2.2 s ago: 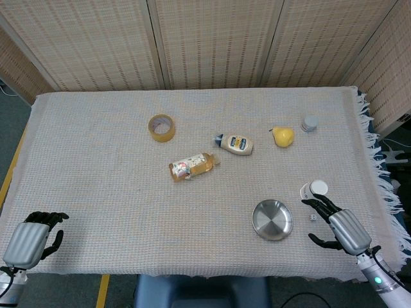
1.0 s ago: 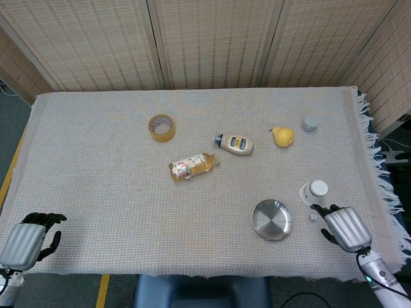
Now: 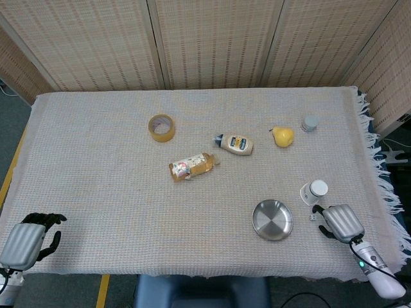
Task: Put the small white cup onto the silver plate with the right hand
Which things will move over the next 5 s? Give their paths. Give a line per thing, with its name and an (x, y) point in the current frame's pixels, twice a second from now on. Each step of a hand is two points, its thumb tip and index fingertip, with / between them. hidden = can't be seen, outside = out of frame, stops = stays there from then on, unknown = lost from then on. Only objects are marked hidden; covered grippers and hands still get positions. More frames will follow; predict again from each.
small white die: (313, 218) (313, 218) (313, 218) (313, 221) (310, 224) (309, 223) (306, 223) (294, 223) (280, 224) stops
left robot hand: (58, 232)/(66, 219) (58, 232)/(66, 219) (60, 232)/(67, 220) (61, 234)/(69, 222) (62, 235)/(69, 223) stops
right robot hand: (320, 227)/(314, 212) (317, 223)/(312, 212) (318, 221)/(315, 212) (316, 225)/(314, 218) (317, 223)/(316, 217) (312, 225)/(310, 218) (308, 227)/(304, 219) (297, 227)/(293, 219) (281, 225)/(275, 213) (284, 215)/(275, 198) (302, 199)/(294, 175)

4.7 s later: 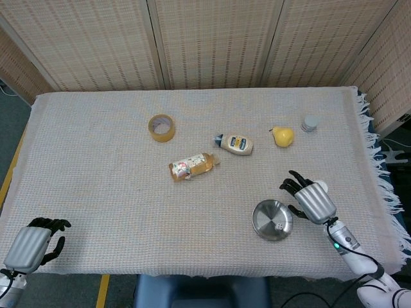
white paper cup: (313, 193) (313, 193) (313, 193) (313, 193) (313, 193) (313, 193) (313, 193) (310, 191) (291, 200) (278, 217) (273, 216)
right robot hand: (289, 206)/(281, 187) (311, 194)/(302, 167) (310, 200)/(301, 173) (321, 202)/(313, 175) (318, 203)/(311, 179) (321, 202)/(314, 178) (317, 200)/(312, 179) (315, 198)/(311, 179) (297, 208)/(292, 189) (284, 223)/(277, 205) (281, 222)/(273, 205)

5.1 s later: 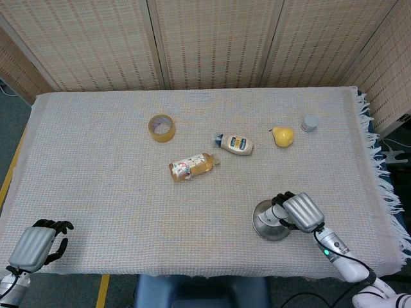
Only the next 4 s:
white paper cup: (272, 215) (270, 212) (268, 215) (270, 210) (266, 212) (265, 218) (265, 215) (266, 210) (285, 199)
right robot hand: (281, 221)/(273, 204) (276, 219)/(267, 203) (271, 224)/(263, 207) (274, 218)/(266, 203) (269, 219)/(262, 203) (268, 226)/(261, 210) (268, 223)/(260, 208) (269, 218)/(262, 202) (287, 208)/(281, 191)

